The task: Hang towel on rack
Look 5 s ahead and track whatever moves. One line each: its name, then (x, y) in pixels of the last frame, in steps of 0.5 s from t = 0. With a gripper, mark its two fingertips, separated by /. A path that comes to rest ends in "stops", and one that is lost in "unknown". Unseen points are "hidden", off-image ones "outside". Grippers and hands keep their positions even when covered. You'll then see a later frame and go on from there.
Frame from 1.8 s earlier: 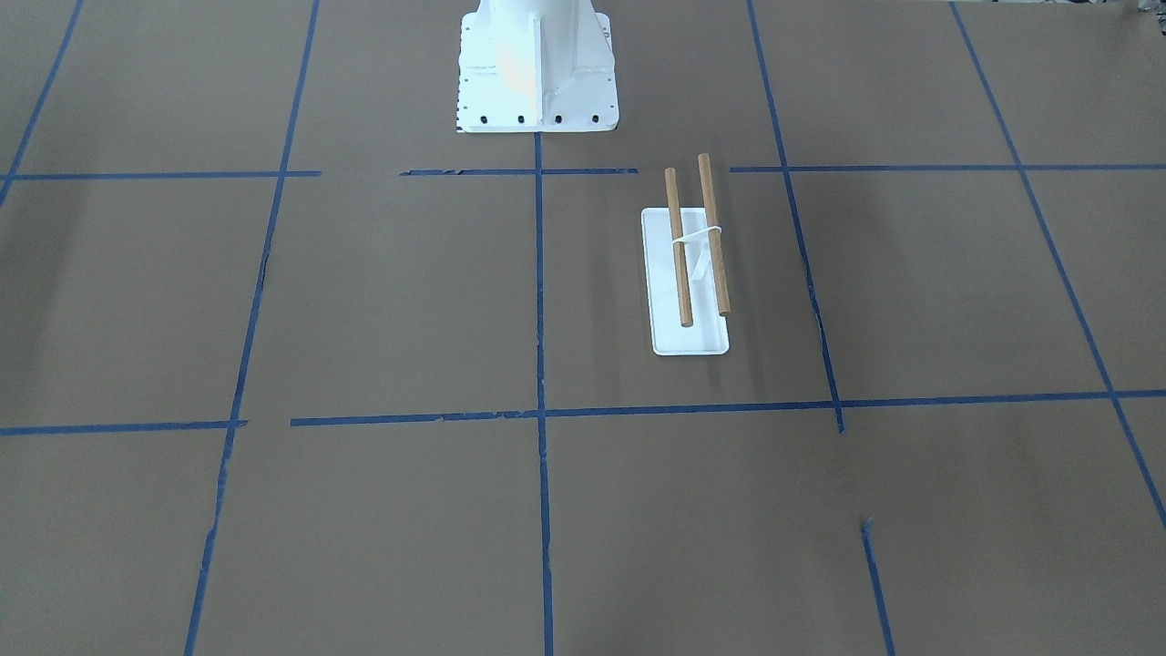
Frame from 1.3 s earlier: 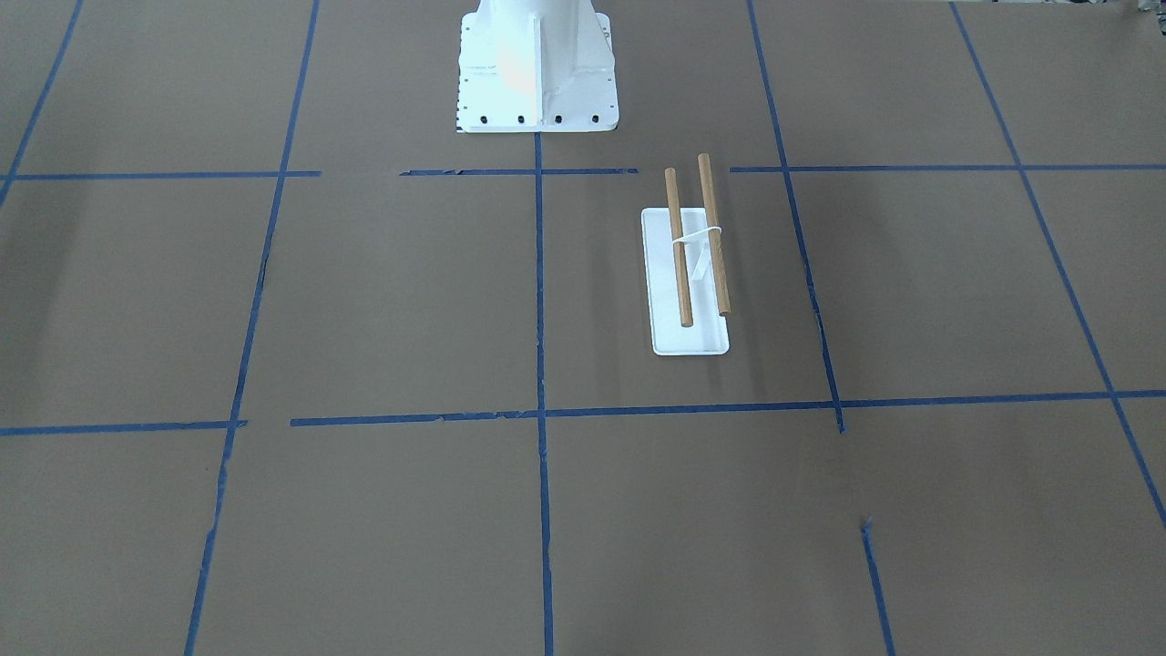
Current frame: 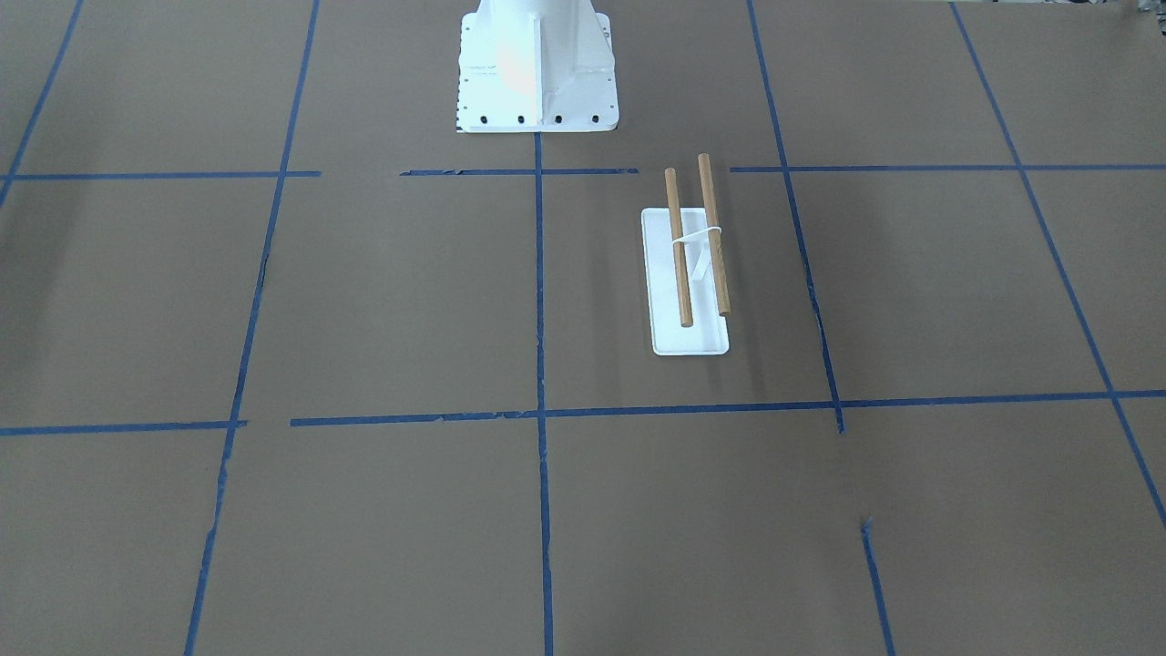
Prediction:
purple towel: hidden hidden hidden hidden hidden hidden hidden hidden hidden (4, 374) (97, 341)
robot's left gripper: outside outside outside outside outside outside outside outside outside/(1163, 283) (1113, 321)/(1031, 290) (863, 280)/(799, 263)
robot's right gripper: outside outside outside outside outside outside outside outside outside outside (13, 297)/(12, 297)

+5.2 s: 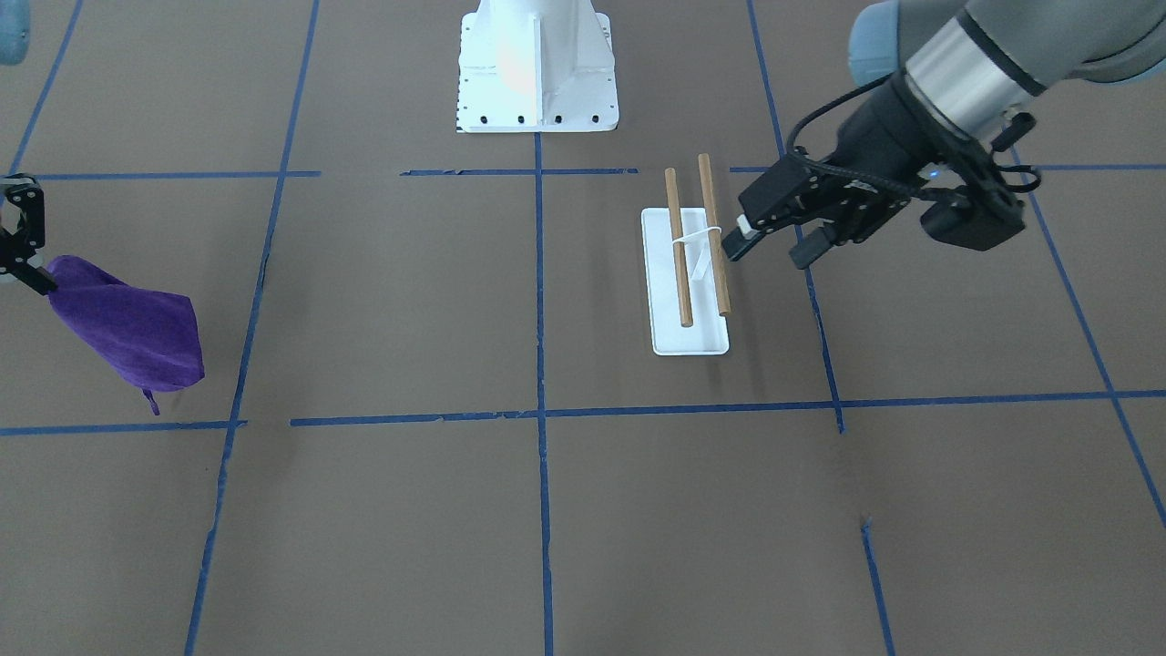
purple towel: (133, 328) (229, 315) (324, 285) (418, 254) (434, 247) (443, 242) (439, 236) (436, 233) (437, 232) (492, 258) (552, 287)
robot's left gripper: (792, 264)/(729, 254) (615, 245)/(557, 264) (554, 255)/(497, 283) (546, 267)/(491, 299) (532, 255)/(478, 287) (520, 245)/(469, 274) (502, 254)/(484, 264) (502, 254)/(484, 263) (495, 258)/(493, 259) (502, 251)/(500, 251) (520, 244)/(518, 245)
robot's right gripper: (46, 290)/(46, 290) (162, 263)/(161, 263) (293, 230)/(292, 230) (383, 190)/(383, 190) (406, 181)/(406, 181) (414, 175)/(414, 175) (413, 167)/(413, 168) (409, 164)/(409, 164) (407, 166)/(407, 166) (407, 167)/(398, 175) (396, 173)/(339, 212)

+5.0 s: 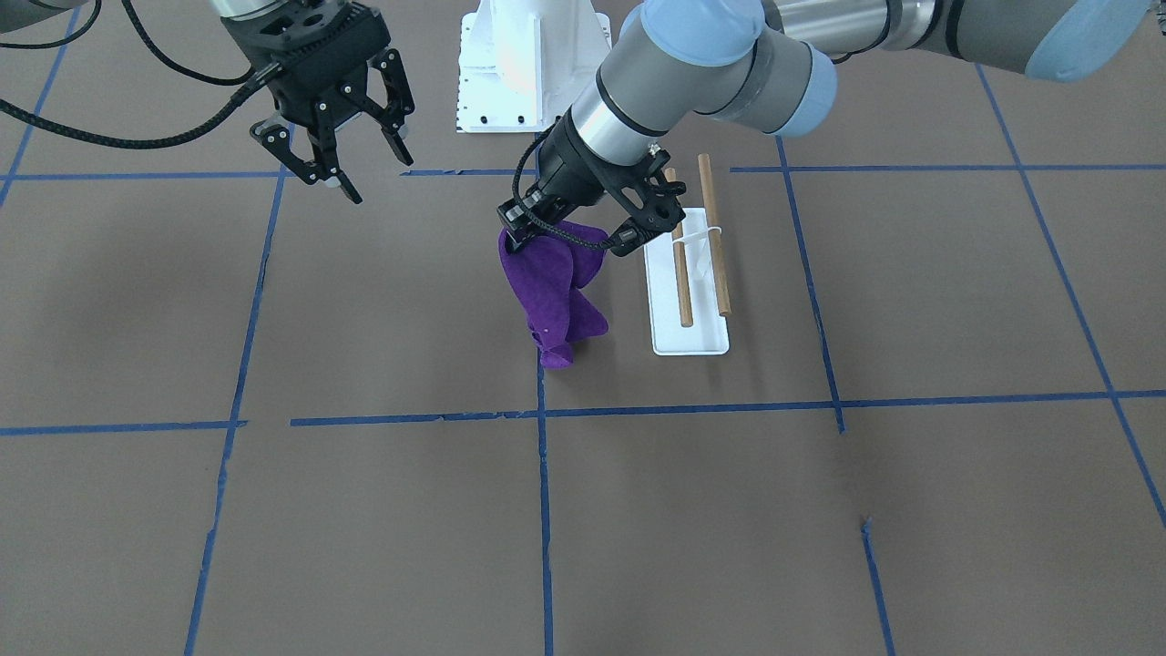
purple towel: (554, 288) (604, 284) (653, 280) (692, 277) stops
robot's left gripper: (522, 243)/(520, 244) (622, 244)/(621, 245) (732, 259)/(730, 259) (804, 263)/(803, 263) (820, 267)/(818, 267) (842, 272)/(812, 272) (953, 284)/(888, 273) (1164, 291)/(1079, 271) outside outside outside
robot's right gripper: (395, 174)/(336, 214) (316, 267)/(234, 303) (165, 354)/(72, 396) (45, 371)/outside outside outside outside outside stops

